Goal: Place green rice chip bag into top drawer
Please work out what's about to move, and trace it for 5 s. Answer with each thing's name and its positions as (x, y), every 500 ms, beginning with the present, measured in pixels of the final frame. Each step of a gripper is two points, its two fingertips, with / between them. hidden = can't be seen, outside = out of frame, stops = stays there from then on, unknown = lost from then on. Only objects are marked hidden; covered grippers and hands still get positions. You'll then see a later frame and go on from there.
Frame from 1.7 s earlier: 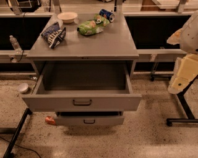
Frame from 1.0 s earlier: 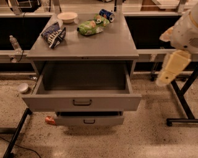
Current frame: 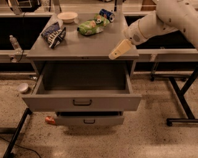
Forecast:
robot gripper: (111, 57)/(123, 31) (109, 56)/(121, 30) (104, 49)/(117, 24) (98, 41)/(113, 17) (93, 36)/(112, 13) (87, 34)/(109, 16) (83, 32)/(106, 15) (81, 29)/(104, 13) (81, 29)/(104, 12) (79, 32)/(100, 15) (78, 31)/(95, 17)

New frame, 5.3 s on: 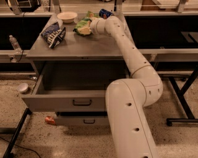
green rice chip bag: (87, 24) (87, 23) (91, 23) (95, 27) (99, 31) (98, 35) (98, 36) (93, 41) (92, 46) (93, 58) (95, 70)
robot gripper: (78, 30)/(91, 19) (80, 29)/(89, 20) (84, 28)/(93, 20) (90, 32)/(98, 23) (94, 36)/(102, 27) (94, 41)/(102, 31) (93, 43)/(101, 32) (89, 46)/(97, 36) (88, 50)/(96, 39) (90, 62)/(99, 51) (93, 74)/(102, 64)

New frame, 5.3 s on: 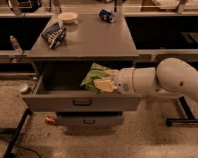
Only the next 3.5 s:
green rice chip bag: (96, 78) (91, 77) (86, 76) (81, 76) (80, 80) (86, 82) (88, 82) (88, 82)
robot gripper: (94, 82)/(104, 72) (89, 80)/(98, 71) (83, 79)/(92, 70) (78, 79)/(86, 70) (75, 81)/(81, 72) (78, 85)/(94, 65) (81, 80)/(100, 55) (83, 75)/(102, 48)

